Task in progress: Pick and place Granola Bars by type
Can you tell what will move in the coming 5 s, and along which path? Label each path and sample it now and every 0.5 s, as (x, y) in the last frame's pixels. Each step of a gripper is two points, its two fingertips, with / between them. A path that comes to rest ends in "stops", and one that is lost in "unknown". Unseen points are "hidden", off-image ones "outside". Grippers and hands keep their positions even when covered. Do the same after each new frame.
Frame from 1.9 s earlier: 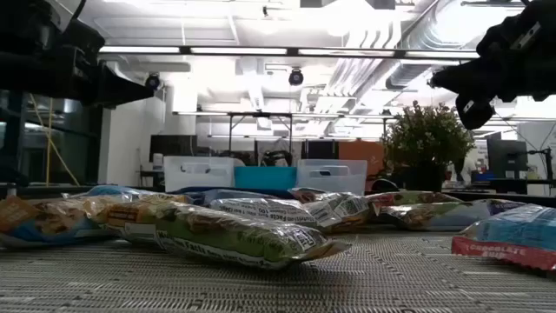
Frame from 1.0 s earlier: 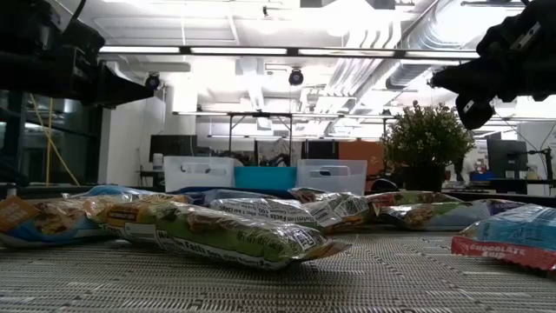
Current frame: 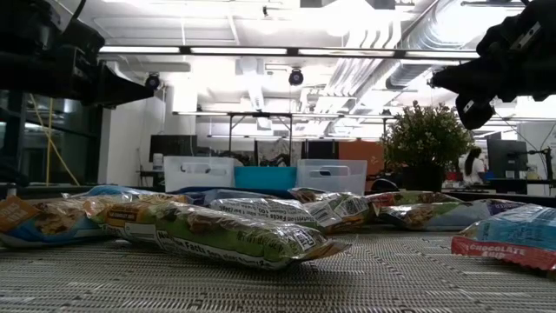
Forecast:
robot's left gripper: (155, 95)/(155, 95) (155, 95)/(155, 95) (156, 97)/(156, 97) (157, 95)/(157, 95) (158, 72)/(158, 70) outside outside outside (237, 49)/(229, 38) (252, 113)/(253, 101) (285, 104)/(289, 99)

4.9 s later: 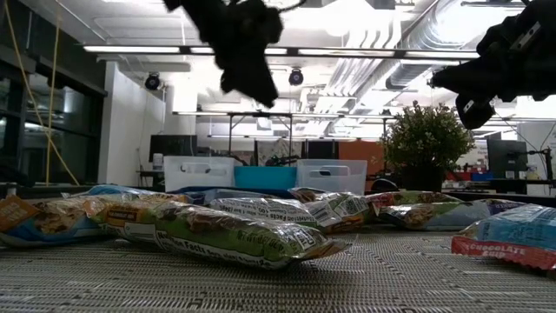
silvery wrapped granola bar: (309, 203) (309, 203) (309, 203) (309, 203) (309, 203) (309, 203) (309, 203) (309, 203) (304, 183) (289, 133) (247, 118)
robot's left gripper: (275, 107)/(279, 99) (326, 114)/(331, 110) (330, 150)/(340, 146) (304, 163)/(314, 162) (308, 187)/(325, 185) (313, 185)/(331, 183) (309, 210)/(326, 211) (311, 213)/(323, 214) (313, 211)/(318, 211) (292, 141)/(295, 140) (226, 94)/(229, 96)

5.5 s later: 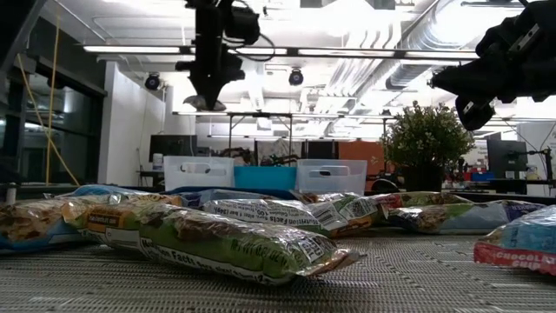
silvery wrapped granola bar: (204, 103) (194, 140) (194, 164) hidden hidden hidden hidden hidden hidden hidden hidden
robot's left gripper: (207, 111)/(211, 112) (207, 150)/(212, 149) (198, 171)/(204, 170) (198, 170)/(209, 170) (220, 153)/(232, 151) (286, 104)/(284, 99) (331, 73)/(325, 69) (364, 110)/(353, 109) (380, 147)/(374, 154) (400, 160)/(405, 167) (400, 194)/(405, 206)

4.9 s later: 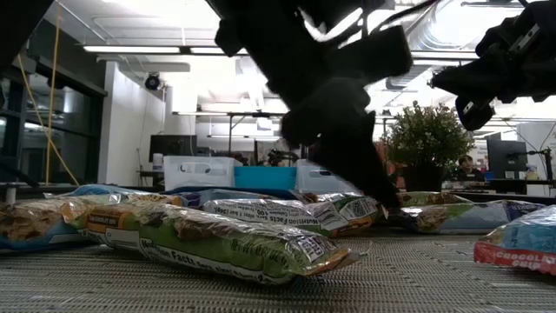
green and red granola bar: (419, 207) (419, 207) (419, 207) (419, 207) (423, 206) (420, 124) (366, 96) (298, 87) (231, 78) (212, 127) (199, 153)
robot's left gripper: (401, 193)/(405, 204) (399, 201)/(405, 213) (394, 216)/(400, 227) (391, 233)/(395, 242) (394, 235)/(396, 238) (402, 134)/(404, 133) (357, 84)/(358, 82) (283, 77)/(285, 77) (227, 82)/(230, 82) (214, 132)/(219, 131) (203, 154)/(209, 152)

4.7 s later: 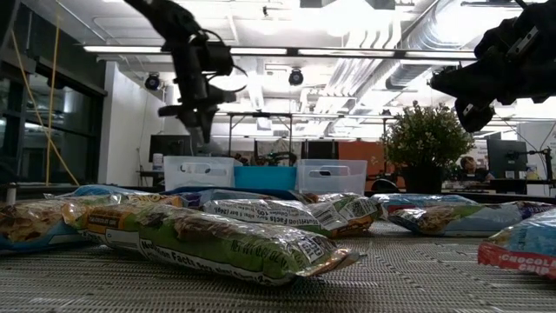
green and red granola bar: (204, 146) (196, 157) hidden hidden hidden hidden hidden hidden hidden hidden hidden
robot's left gripper: (203, 145)/(208, 144) (203, 159)/(209, 158) (207, 159)/(214, 158) (223, 153)/(241, 146) (266, 131)/(283, 116) (312, 79)/(319, 47) (338, 27)/(336, 4) (382, 55)/(379, 36) (400, 104)/(405, 100) (421, 117)/(426, 122) (419, 151)/(436, 151)

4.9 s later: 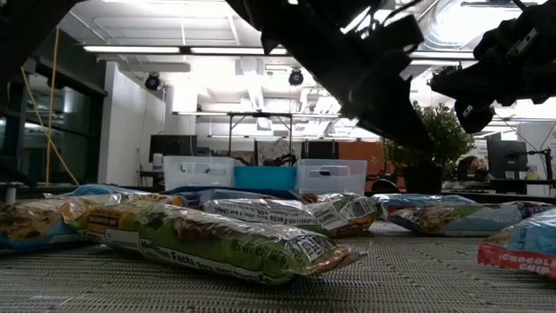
blue and red granola bar: (427, 207) (427, 207) (427, 207) (427, 207) (427, 207) (428, 207) (430, 207) (437, 201) (441, 176) (413, 129) (331, 34)
robot's left gripper: (418, 147)/(433, 148) (415, 177)/(435, 178) (423, 189)/(444, 193) (429, 199)/(449, 208) (426, 207)/(446, 216) (425, 209)/(444, 218) (422, 218)/(437, 227) (431, 221)/(438, 224) (449, 179)/(455, 180) (409, 129)/(411, 129) (331, 40)/(332, 39)

